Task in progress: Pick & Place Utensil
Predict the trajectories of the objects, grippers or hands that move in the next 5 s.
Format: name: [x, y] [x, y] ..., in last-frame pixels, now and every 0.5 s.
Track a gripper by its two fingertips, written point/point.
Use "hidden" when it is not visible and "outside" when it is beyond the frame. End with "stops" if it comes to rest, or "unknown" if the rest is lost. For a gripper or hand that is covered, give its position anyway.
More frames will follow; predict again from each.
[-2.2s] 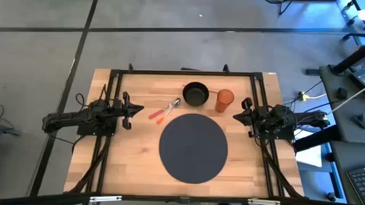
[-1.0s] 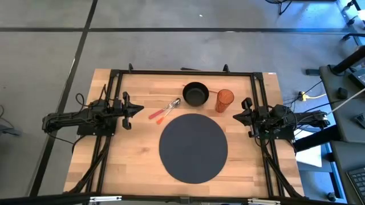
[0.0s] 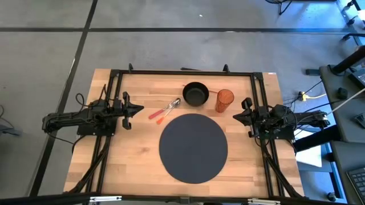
robot's right gripper: [234, 117]/[234, 117] [234, 117]/[234, 117] [234, 117]/[234, 117] [234, 117]/[234, 117] [232, 118]/[232, 118] [232, 118]/[232, 118] [232, 118]/[232, 118] [238, 109]/[238, 109] [232, 97]/[233, 94] [232, 105]/[233, 98] [229, 111]/[229, 100]

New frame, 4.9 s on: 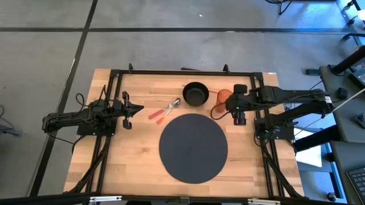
translucent orange cup: [224, 101] [224, 101] [224, 101] [224, 101] hidden hidden hidden hidden hidden [218, 129] [218, 129]
robot's right gripper: [230, 111]/[230, 101] [226, 110]/[226, 101] [225, 109]/[226, 100] [225, 107]/[225, 103] [225, 108]/[225, 108] [223, 128]/[223, 128] [218, 138]/[218, 137] [217, 139]/[217, 138] [218, 137]/[217, 130] [223, 117]/[221, 109] [245, 112]/[245, 112]

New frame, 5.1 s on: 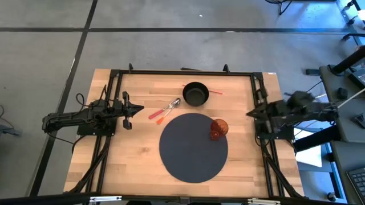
robot's left gripper: [144, 107]/[144, 107] [144, 107]/[144, 107] [144, 107]/[144, 107] [144, 108]/[144, 108] [141, 98]/[141, 98] [145, 103]/[145, 104] [144, 101]/[144, 102] [144, 100]/[144, 100] [139, 86]/[139, 86] [180, 82]/[180, 82] [194, 93]/[193, 98]
robot's right gripper: [244, 114]/[244, 114] [240, 119]/[240, 119] [237, 124]/[237, 124] [236, 125]/[235, 125] [239, 125]/[239, 125] [235, 120]/[235, 119] [232, 123]/[232, 123] [231, 122]/[231, 122] stops

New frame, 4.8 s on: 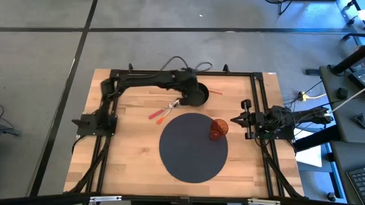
black bowl: [196, 94] [196, 94] [196, 94] [195, 93] [193, 88] [184, 89] [172, 95] [156, 96] [146, 98] [144, 99] [149, 100]
robot's left gripper: [192, 90]/[192, 92] [191, 98]/[189, 106] [191, 99]/[189, 107] [191, 97]/[189, 105] [190, 101]/[190, 101] [184, 98]/[184, 99] [165, 112]/[165, 112] [150, 113]/[150, 113] [140, 114]/[140, 114] [139, 115]/[139, 115] [143, 114]/[143, 114]

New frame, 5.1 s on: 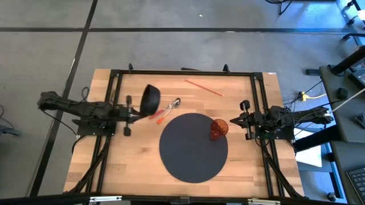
black bowl: [150, 101] [178, 124] [192, 143] stops
robot's left gripper: [148, 116]/[148, 116] [174, 139]/[174, 139] [183, 156]/[183, 156] [185, 156]/[185, 156] [185, 156]/[185, 156] [186, 156]/[185, 158] [180, 142]/[177, 146] [154, 112]/[154, 112] [136, 100]/[136, 100] [140, 106]/[140, 106] [142, 104]/[143, 104]

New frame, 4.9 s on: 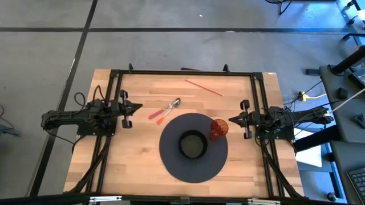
orange chopsticks: [204, 88] [204, 88] [204, 88] [204, 88] [204, 88] [204, 88] [204, 88] [204, 88] [200, 86] [193, 82] [185, 77]
robot's right gripper: [228, 120]/[228, 120] [232, 103]/[232, 103] [229, 76]/[229, 76] [207, 80]/[208, 80] [200, 85]/[203, 81] [192, 85]/[196, 80] [194, 87]/[198, 81] [195, 89]/[199, 84] [198, 87]/[198, 86] [186, 81]/[186, 81] [176, 73]/[176, 73]

